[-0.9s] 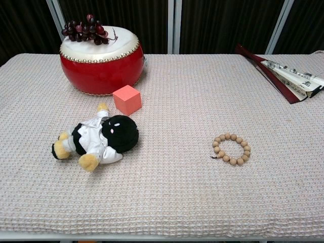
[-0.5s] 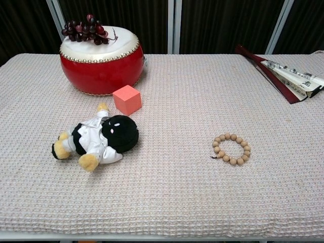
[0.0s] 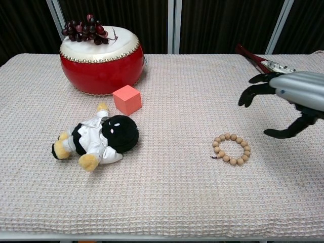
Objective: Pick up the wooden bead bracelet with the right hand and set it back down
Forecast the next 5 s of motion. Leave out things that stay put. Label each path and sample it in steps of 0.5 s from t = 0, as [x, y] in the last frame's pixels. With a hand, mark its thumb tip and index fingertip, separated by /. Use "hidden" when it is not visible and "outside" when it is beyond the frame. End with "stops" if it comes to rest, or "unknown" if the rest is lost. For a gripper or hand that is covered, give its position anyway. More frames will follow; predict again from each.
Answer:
wooden bead bracelet: [231, 149] [232, 149] [234, 147] [243, 134] [271, 106] [269, 94] [267, 71] [258, 63] [259, 59] [267, 57] [272, 54]
right robot hand: [264, 132]/[239, 105] [227, 142]/[211, 128] [227, 145]/[218, 138] [243, 123]/[239, 117] [277, 96]/[275, 89] [281, 79]/[272, 87] [291, 43]/[270, 60] [281, 35]/[262, 51] [281, 33]/[263, 46] [290, 32]/[271, 44] [298, 29]/[275, 43]

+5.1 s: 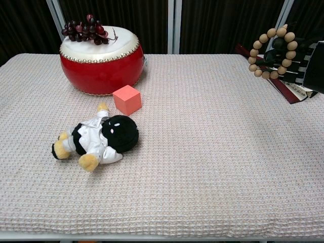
wooden bead bracelet: [272, 53] [273, 54] [282, 53] [299, 47] [305, 46] [313, 46] [306, 45] [302, 37] [302, 40] [278, 69] [233, 108]
right robot hand: [300, 29]/[276, 43] [301, 30]/[271, 44] [311, 21]/[285, 42] [323, 17]/[302, 37] [323, 16]/[307, 35] [323, 18]/[309, 35] [323, 16]/[302, 32] [323, 12]/[288, 23] [323, 14]/[289, 27] [308, 41]/[267, 60] [255, 94]/[248, 91]

